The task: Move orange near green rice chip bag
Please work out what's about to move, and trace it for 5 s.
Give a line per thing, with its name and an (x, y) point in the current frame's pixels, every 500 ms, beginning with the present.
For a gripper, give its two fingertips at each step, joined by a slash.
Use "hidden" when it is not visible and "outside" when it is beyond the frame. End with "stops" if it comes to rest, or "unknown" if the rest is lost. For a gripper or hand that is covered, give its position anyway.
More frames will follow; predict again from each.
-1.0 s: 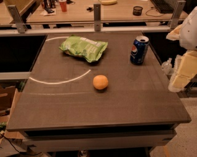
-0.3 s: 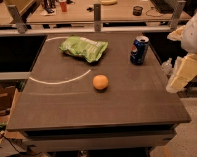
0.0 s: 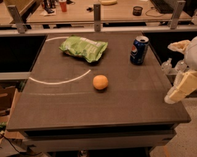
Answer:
orange: (101, 82) (101, 82) (101, 82) (101, 82) (101, 82) (101, 82) (101, 82) (101, 82) (101, 82) (100, 80) (97, 74)
robot gripper: (167, 100)/(169, 47) (153, 104)/(156, 51) (142, 104)/(147, 55) (132, 104)/(141, 58) (123, 103)/(135, 62) (116, 102)/(130, 62) (105, 104)/(120, 66) (99, 103)/(113, 67) (95, 98)/(108, 69) (95, 88)/(103, 72) (93, 82)/(100, 67)

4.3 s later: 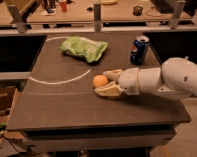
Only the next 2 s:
orange: (101, 82) (98, 76) (94, 70) (90, 64) (84, 60)
green rice chip bag: (84, 48) (84, 48) (84, 48) (83, 47) (81, 44)
robot gripper: (96, 90)/(104, 74) (94, 84)/(101, 69) (91, 77)/(98, 64) (87, 72)/(94, 59) (81, 67)/(89, 56)

